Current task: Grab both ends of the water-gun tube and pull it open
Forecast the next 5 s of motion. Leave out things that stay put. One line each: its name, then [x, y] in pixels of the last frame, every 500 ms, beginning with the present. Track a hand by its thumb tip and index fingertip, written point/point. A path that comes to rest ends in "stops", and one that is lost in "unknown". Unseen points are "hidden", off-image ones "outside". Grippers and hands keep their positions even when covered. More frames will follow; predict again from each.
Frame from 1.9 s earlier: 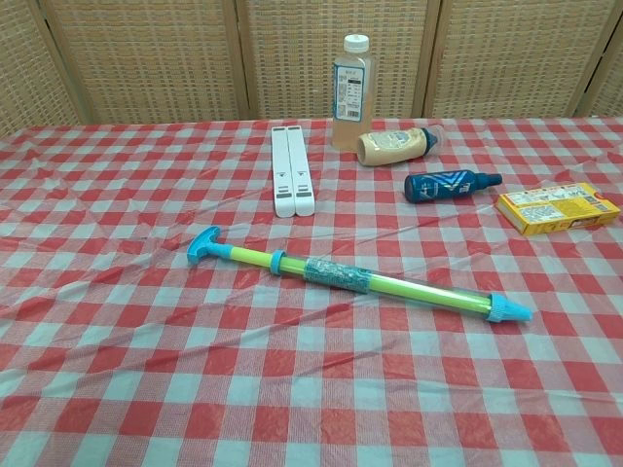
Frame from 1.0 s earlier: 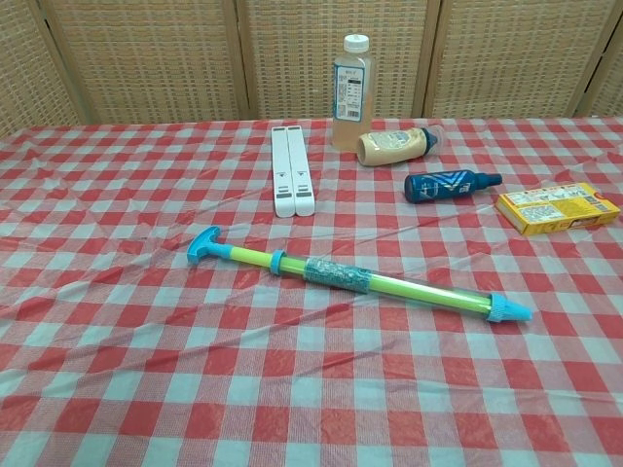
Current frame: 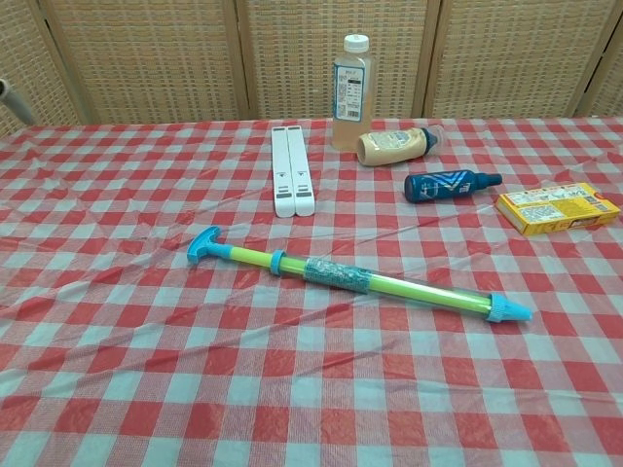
green and blue water-gun tube: [356, 278] [356, 278] [356, 278] [356, 278] [356, 279] [356, 283] [331, 265] [309, 223] [291, 169] [274, 144] [279, 142]
left robot hand: [0, 168]/[32, 124] [107, 186]/[131, 155] [169, 212]/[187, 189] [203, 240]/[219, 219] [213, 255]/[227, 235] [218, 267]/[229, 251] [198, 238]/[204, 220] [171, 203]/[174, 183] [146, 164]/[146, 142] [130, 146]/[129, 124] [134, 146]/[133, 123]
right robot hand: outside outside outside outside outside outside outside outside outside [621, 128]/[611, 64] [566, 143]/[546, 85]

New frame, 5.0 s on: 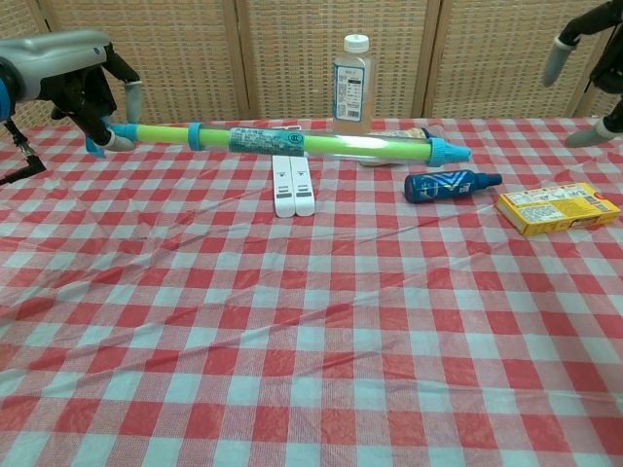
green and blue water-gun tube: [279, 142] [303, 139] [323, 139] [330, 138] [333, 137] [343, 136] [352, 142] [361, 145] [368, 143] [365, 156] [351, 211]
left robot hand: [134, 146]/[133, 123] [153, 148]/[151, 125] [169, 149]/[166, 125] [174, 151]/[171, 126] [175, 153]/[173, 129] [176, 150]/[168, 129] [151, 156]/[142, 135] [121, 174]/[113, 153] [101, 172]/[93, 152] [88, 173]/[85, 151] [76, 191]/[97, 142]
right robot hand: [566, 143]/[546, 85] [517, 164]/[501, 112] [496, 163]/[484, 115] [491, 163]/[485, 122] [493, 152]/[488, 124] [504, 150]/[498, 125] [548, 154]/[542, 129] [594, 146]/[587, 120] outside outside outside

